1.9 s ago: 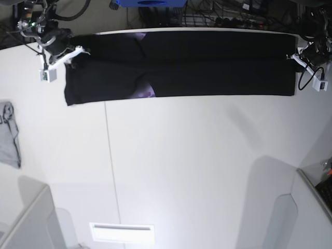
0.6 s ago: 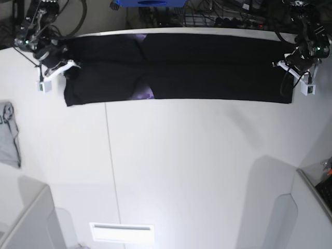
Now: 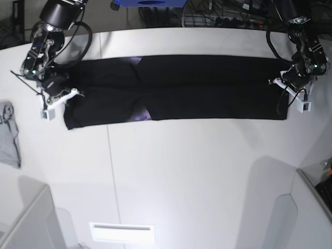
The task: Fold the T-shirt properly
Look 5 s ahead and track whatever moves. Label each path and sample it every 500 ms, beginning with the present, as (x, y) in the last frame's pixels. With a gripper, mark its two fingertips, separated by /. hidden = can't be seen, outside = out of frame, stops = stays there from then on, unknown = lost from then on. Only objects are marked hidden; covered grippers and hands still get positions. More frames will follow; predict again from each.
black T-shirt with purple and orange print: (175, 89) (175, 89) (175, 89) (175, 89) (175, 88) (175, 88) (171, 87) (162, 87) (156, 88) (152, 88) (148, 88)
robot's left gripper: (280, 92)/(280, 92) (307, 98)/(307, 98) (309, 85)/(288, 85) (295, 87)/(275, 87) (285, 91)/(284, 91) (291, 86)/(289, 85) (262, 89)/(261, 88) (229, 88)/(227, 87) (199, 88)/(197, 88) (185, 89)/(183, 88) (169, 90)/(167, 89)
robot's right gripper: (72, 105)/(71, 105) (63, 117)/(63, 117) (67, 112)/(67, 112) (81, 112)/(81, 111) (82, 107)/(82, 107) (83, 100)/(83, 100) stops

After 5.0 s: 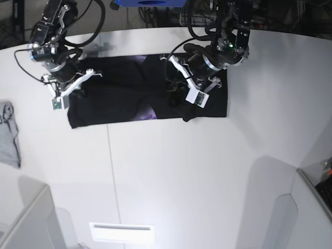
robot's left gripper: (169, 90)/(167, 89) (165, 90)/(163, 89) (161, 93)/(160, 92) (162, 92)/(160, 92) (167, 98)/(152, 90) (147, 96)/(132, 85) (160, 114)/(145, 106) (182, 134)/(165, 126) (272, 93)/(272, 93) (264, 78)/(264, 78) (250, 81)/(250, 81)
robot's right gripper: (83, 100)/(83, 100) (83, 100)/(83, 100) (83, 100)/(83, 100) (83, 102)/(82, 102) (83, 102)/(83, 102) (83, 102)/(82, 102) (80, 102)/(79, 102) (70, 104)/(70, 104) (70, 111)/(64, 103) (71, 107)/(61, 101) (83, 103)/(72, 98)

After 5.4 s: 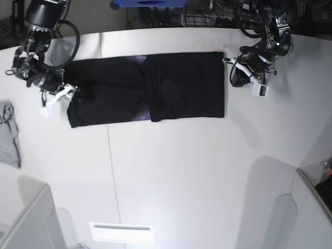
black T-shirt with purple and orange print: (145, 88) (142, 88) (143, 89) (151, 90) (160, 90) (167, 90) (168, 89) (160, 91) (153, 96) (157, 96) (167, 94)
robot's left gripper: (234, 85)/(234, 85) (218, 86)/(218, 86) (204, 91)/(204, 91) (203, 91)/(203, 91) (204, 90)/(204, 90) (196, 87)/(196, 87) (196, 87)/(196, 87) (200, 86)/(200, 86) (200, 87)/(200, 87) (199, 89)/(199, 89) (201, 90)/(201, 90)
robot's right gripper: (88, 102)/(77, 97) (83, 99)/(82, 98) (93, 102)/(91, 102) (108, 105)/(105, 105) (139, 104)/(137, 104) (156, 103)/(153, 104) (167, 103)/(165, 103) (132, 117)/(130, 117) (118, 128)/(116, 129) (138, 127)/(136, 128) (164, 113)/(161, 114)

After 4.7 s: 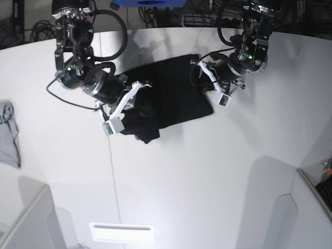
black T-shirt with purple and orange print: (163, 94) (169, 94) (169, 94) (171, 92) (176, 89) (176, 89) (177, 88) (180, 86) (182, 86) stops
robot's left gripper: (200, 90)/(200, 90) (201, 90)/(201, 90) (201, 90)/(201, 90) (212, 90)/(212, 90) (219, 77)/(219, 77) (255, 66)/(255, 66) (285, 67)/(285, 67) (285, 68)/(284, 68) (285, 71)/(285, 71) (285, 71)/(285, 71) (258, 78)/(257, 78)
robot's right gripper: (149, 118)/(147, 119) (174, 109)/(172, 109) (178, 103)/(176, 104) (180, 97)/(178, 98) (185, 95)/(183, 96) (194, 90)/(184, 94) (209, 81)/(195, 88) (220, 83)/(205, 92) (227, 71)/(213, 81) (241, 82)/(229, 95) (150, 113)/(150, 113)

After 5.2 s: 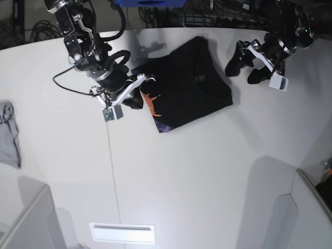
black T-shirt with purple and orange print: (185, 85) (185, 85) (185, 85) (186, 84) (182, 79) (179, 79) (182, 83) (182, 85) (180, 86) stops
robot's left gripper: (251, 82)/(232, 75) (231, 82)/(209, 75) (220, 82)/(199, 79) (208, 83)/(205, 83) (207, 95)/(204, 93) (187, 96)/(186, 93) (182, 108)/(183, 104) (179, 109)/(180, 105) (175, 108)/(176, 104) (175, 109)/(176, 103) (167, 133)/(172, 113)
robot's right gripper: (140, 111)/(140, 111) (138, 110)/(138, 110) (138, 109)/(138, 109) (137, 106)/(137, 106) (112, 104)/(112, 104) (92, 92)/(92, 92) (94, 79)/(94, 79) (98, 77)/(98, 77) stops

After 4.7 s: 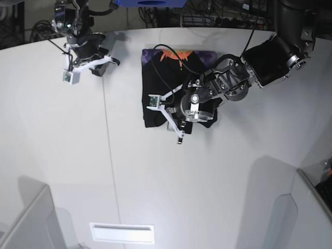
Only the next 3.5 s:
robot's left gripper: (173, 118)/(176, 102) (172, 151)/(173, 130) (203, 125)/(203, 125) (216, 63)/(215, 62) (226, 23)/(226, 23) outside outside outside
robot's right gripper: (98, 78)/(98, 78) (97, 78)/(97, 78) (88, 68)/(88, 68) (93, 39)/(93, 39) outside outside outside outside

